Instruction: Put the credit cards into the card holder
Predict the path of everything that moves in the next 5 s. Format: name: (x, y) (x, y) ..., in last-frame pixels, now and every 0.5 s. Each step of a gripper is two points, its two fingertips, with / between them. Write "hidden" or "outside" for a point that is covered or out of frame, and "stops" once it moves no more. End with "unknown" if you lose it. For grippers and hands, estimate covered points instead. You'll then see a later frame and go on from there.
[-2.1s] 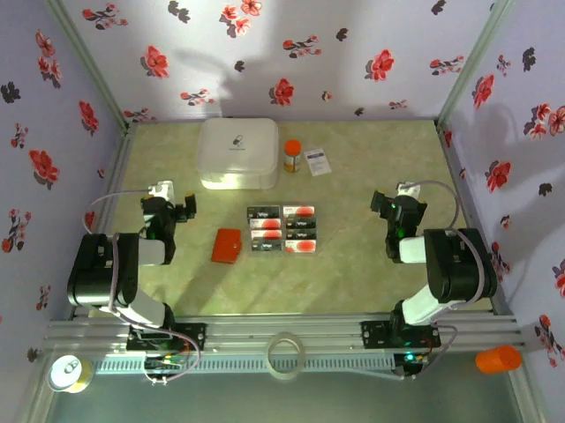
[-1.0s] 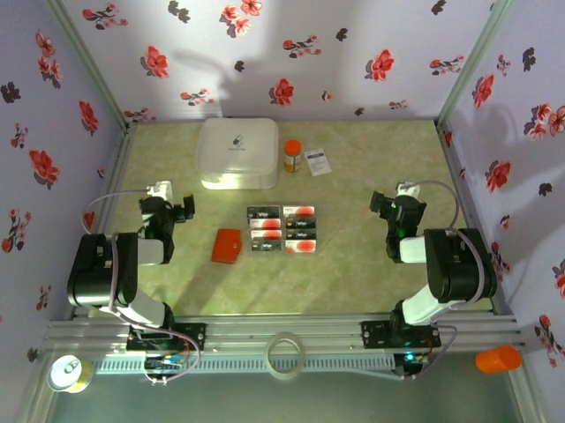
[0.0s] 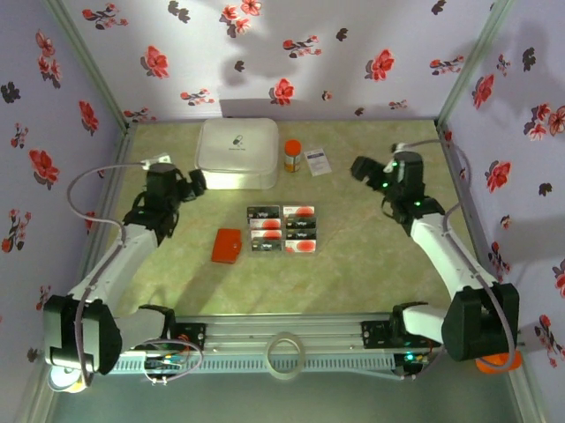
clear rack of credit cards: (282, 230) (282, 230) (282, 230) (282, 230) (293, 223) (305, 216) (314, 211) stops
robot's left gripper: (164, 185)/(195, 175) (188, 222)/(221, 216) (193, 225)/(226, 220) (204, 229)/(235, 227) (212, 225)/(243, 224) (229, 212)/(259, 211) (242, 201)/(272, 201) (233, 196)/(264, 196) (206, 197)/(239, 192) (181, 207)/(213, 195) (171, 214)/(203, 201)
robot's right gripper: (359, 162)/(383, 173) (311, 239)/(335, 235) (312, 255)/(336, 249) (313, 255)/(337, 250) (321, 252)/(346, 247) (337, 240)/(362, 239) (345, 236)/(370, 238) (344, 233)/(371, 235) (315, 236)/(338, 237) (258, 247)/(275, 250) (239, 253)/(247, 257)

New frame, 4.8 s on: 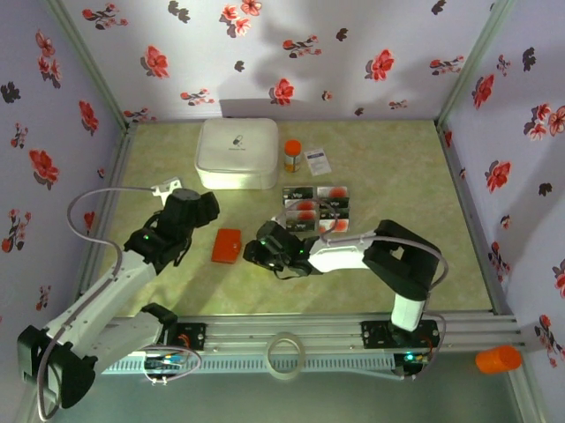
red card holder: (226, 246) (226, 246) (225, 245) (222, 244) (243, 227) (253, 214) (258, 203) (257, 198) (254, 196) (253, 195) (252, 200)
robot's left gripper: (174, 210)/(206, 197) (170, 214)/(202, 201) (171, 215)/(203, 203) (172, 216)/(204, 203) (187, 215)/(217, 203) (218, 196)/(241, 183) (235, 189)/(251, 175) (243, 188)/(254, 176) (247, 186)/(253, 179) (249, 184)/(252, 181) (249, 187)/(251, 186)
robot's right gripper: (247, 253)/(256, 257) (233, 252)/(241, 256) (232, 254)/(238, 258) (231, 254)/(231, 254) (251, 240)/(252, 240) (275, 215)/(275, 215) (272, 212)/(272, 212) (267, 206)/(267, 206) (266, 204)/(266, 205) (265, 205)/(266, 205) (278, 212)/(288, 216)

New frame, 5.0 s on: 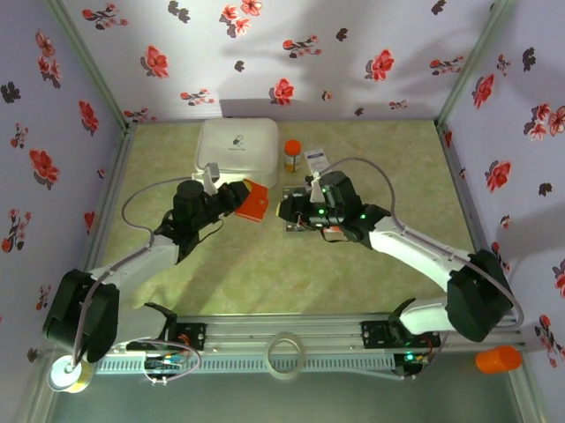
red card holder: (252, 200) (253, 207) (251, 208) (250, 210) (249, 212) (249, 215) (257, 210) (263, 204) (267, 199) (267, 192) (268, 187)
robot's left gripper: (249, 187)/(251, 186) (250, 193)/(252, 192) (249, 195)/(251, 194) (248, 202)/(249, 201) (246, 199)/(248, 197) (245, 202)/(246, 201) (251, 196)/(252, 194) (259, 191)/(260, 190) (261, 186)/(261, 184) (262, 180)/(262, 178) (258, 171)/(258, 170)
robot's right gripper: (278, 212)/(288, 215) (265, 212)/(283, 211) (259, 211)/(276, 210) (263, 218)/(263, 218) (293, 241)/(294, 241) (296, 231)/(312, 232) (276, 207)/(294, 213) (270, 201)/(285, 207) (284, 203)/(290, 207) (283, 198)/(288, 203) (278, 185)/(281, 191)

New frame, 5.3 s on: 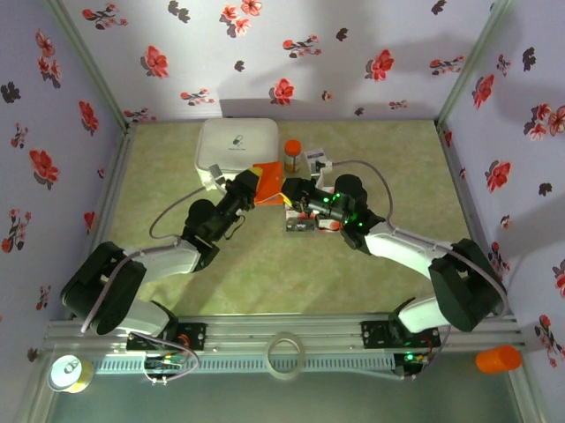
red card holder: (268, 183) (273, 196) (278, 209) (282, 222) (284, 233) (283, 240) (280, 244) (277, 248) (277, 251) stops
robot's left gripper: (263, 171)/(262, 170) (265, 174)/(265, 169) (253, 197)/(255, 181) (241, 191)/(261, 179) (258, 206)/(289, 209) (249, 219)/(281, 226) (237, 229)/(268, 237) (231, 234)/(261, 245) (245, 230)/(270, 248) stops
robot's right gripper: (275, 186)/(276, 189) (276, 190)/(276, 190) (283, 212)/(284, 213) (288, 225)/(289, 225) (292, 236)/(292, 237) (292, 239)/(292, 240) (290, 245)/(291, 245) (290, 249)/(291, 249) (288, 252)/(288, 253) (287, 246)/(293, 252) (302, 243)/(306, 245)

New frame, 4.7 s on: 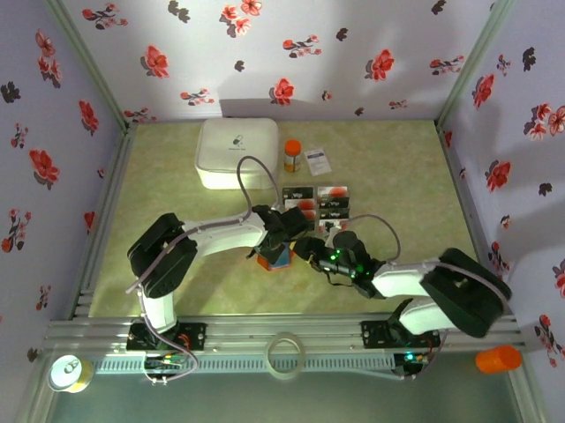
red card holder: (275, 252) (276, 254) (275, 254) (271, 254) (264, 256) stops
robot's left gripper: (242, 231)/(267, 250) (240, 231)/(267, 248) (240, 228)/(267, 245) (234, 231)/(261, 247) (219, 241)/(248, 253) (218, 244)/(247, 254) (242, 231)/(273, 230) (259, 246)/(284, 235) (248, 254)/(274, 244) (244, 254)/(270, 247) (240, 254)/(268, 249)
robot's right gripper: (292, 245)/(299, 251) (303, 246)/(305, 246) (289, 250)/(289, 250) (284, 254)/(284, 254) (284, 254)/(284, 254) (283, 254)/(284, 254) (283, 255)/(283, 255) (283, 255)/(283, 256) (283, 256)/(283, 256) (292, 249)/(293, 249) (290, 248)/(304, 249)

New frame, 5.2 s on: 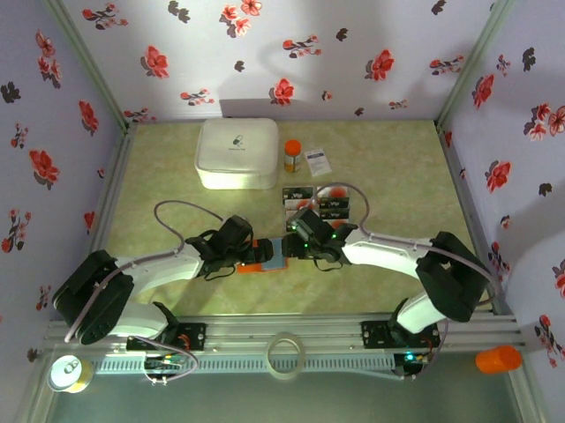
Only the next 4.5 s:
robot's left gripper: (240, 255)/(268, 250) (239, 255)/(268, 251) (240, 256)/(268, 253) (240, 248)/(269, 245) (258, 231)/(286, 225) (261, 242)/(287, 234) (252, 254)/(278, 247) stops
robot's right gripper: (287, 247)/(303, 248) (287, 249)/(300, 249) (303, 256)/(303, 256) (303, 257)/(304, 257) (301, 256)/(301, 256) (301, 256)/(301, 256) (301, 255)/(303, 255) (300, 251)/(306, 252) (294, 250)/(294, 250) (294, 255)/(295, 255)

